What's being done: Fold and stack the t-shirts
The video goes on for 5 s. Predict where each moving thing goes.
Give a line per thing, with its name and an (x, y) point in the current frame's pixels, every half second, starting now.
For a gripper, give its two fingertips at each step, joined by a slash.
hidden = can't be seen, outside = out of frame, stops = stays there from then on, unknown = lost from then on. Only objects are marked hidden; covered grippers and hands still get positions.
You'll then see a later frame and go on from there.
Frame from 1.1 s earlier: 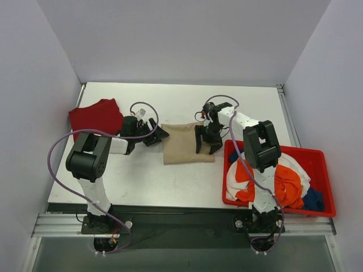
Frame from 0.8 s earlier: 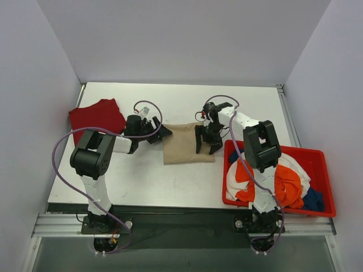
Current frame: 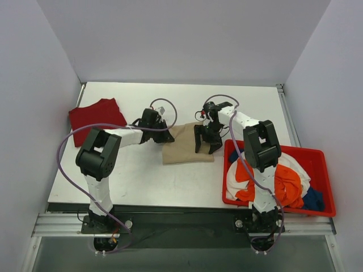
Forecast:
folded tan t-shirt: (188, 144) (158, 138) (140, 122) (127, 116) (119, 110) (111, 106) (105, 112) (100, 119) (97, 124) stops
robot's left gripper: (172, 140)/(172, 140) (144, 130)/(145, 130) (131, 109)/(132, 109) (120, 99)/(121, 99) (113, 99)/(114, 99) (101, 93)/(102, 93) (95, 103)/(96, 103) (83, 112)/(88, 111) (60, 119)/(78, 110) (119, 126)/(140, 124) (129, 144)/(151, 143)
robot's right gripper: (196, 152)/(210, 154) (199, 148)/(213, 149) (200, 149)/(213, 151) (201, 153)/(214, 154) (201, 153)/(214, 155) (201, 155)/(214, 156) (201, 156)/(215, 158) (203, 157)/(216, 158) (203, 153)/(217, 154) (212, 154)/(227, 154) (226, 158)/(242, 159)

